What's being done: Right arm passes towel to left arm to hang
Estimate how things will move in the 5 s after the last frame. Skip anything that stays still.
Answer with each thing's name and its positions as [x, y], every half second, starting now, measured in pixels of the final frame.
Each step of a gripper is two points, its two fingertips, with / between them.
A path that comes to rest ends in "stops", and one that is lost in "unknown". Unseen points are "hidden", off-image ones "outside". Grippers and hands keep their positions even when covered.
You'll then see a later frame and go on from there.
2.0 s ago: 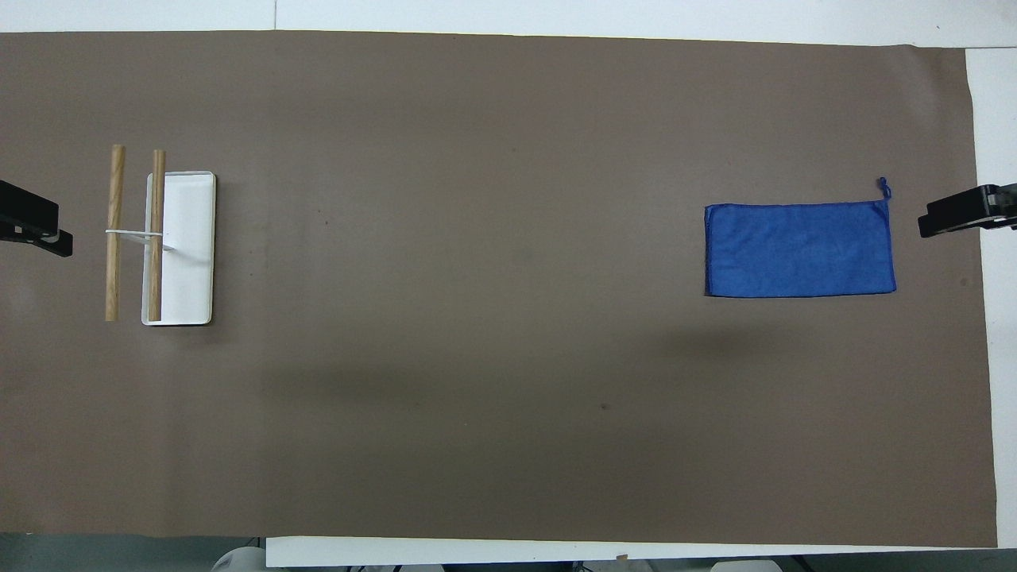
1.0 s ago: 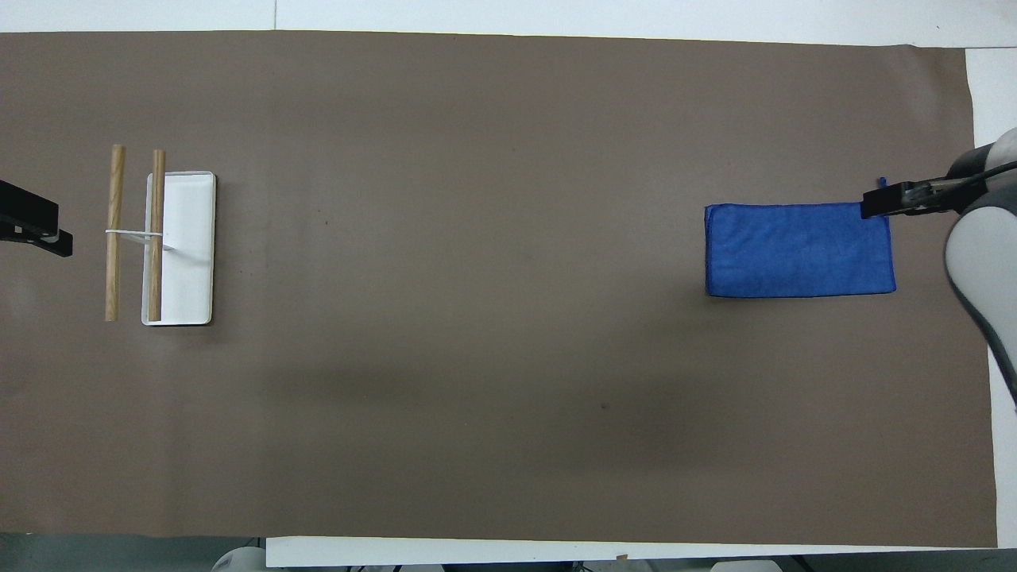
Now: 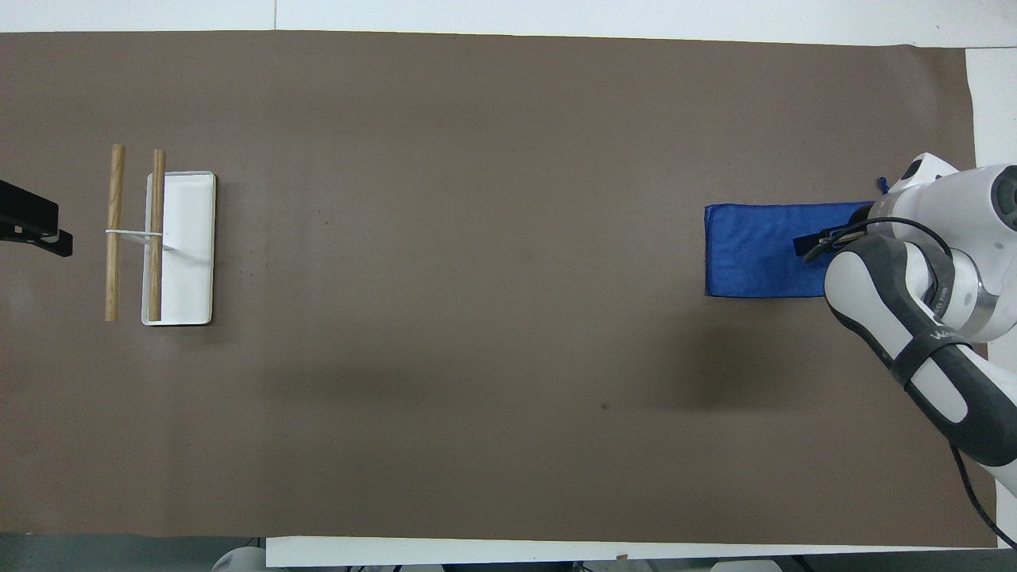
blue towel: [799, 249] [800, 249] [800, 247] [765, 250] [647, 264] [478, 277] [372, 276] [327, 276] [315, 276] stops
robot's left gripper: [62, 244]/outside [62, 244]/outside [62, 244]/outside [65, 245]/outside [62, 228]/outside [149, 210]/[125, 287] [240, 236]/[240, 309] [272, 228]/[284, 301] [282, 220]/[297, 282] [296, 247]/[297, 252] [296, 248]/[296, 249]
robot's right gripper: [849, 235]/[797, 247] [841, 242]/[792, 252] [820, 243]/[808, 246] [791, 241]/[788, 241] [657, 254]/[654, 253] [496, 250]/[494, 247] [381, 249]/[380, 244] [351, 250]/[350, 246] stops

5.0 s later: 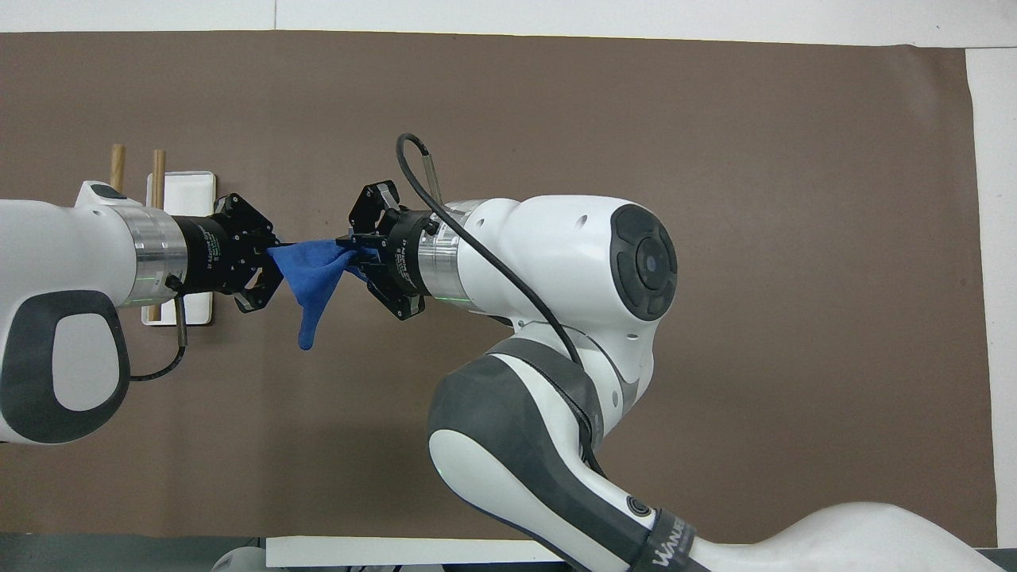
blue towel: [315, 275] [281, 241] [242, 235] [221, 223] [181, 194] [142, 186] [124, 187] [127, 193] [134, 198] [154, 200] [157, 200]
robot's left gripper: [296, 248]/[296, 249] [274, 220]/[274, 221] [202, 194]/[202, 196] [167, 186]/[168, 187] [110, 152]/[111, 153] [56, 146]/[56, 147] [30, 138]/[30, 139] [30, 170]/[30, 171] [33, 199]/[32, 207] outside [20, 198]/outside
robot's right gripper: [349, 257]/[344, 241] [403, 270]/[364, 207] [582, 227]/[524, 203] [821, 213]/[754, 205] [976, 222]/[893, 220] [975, 227]/[893, 226] stops

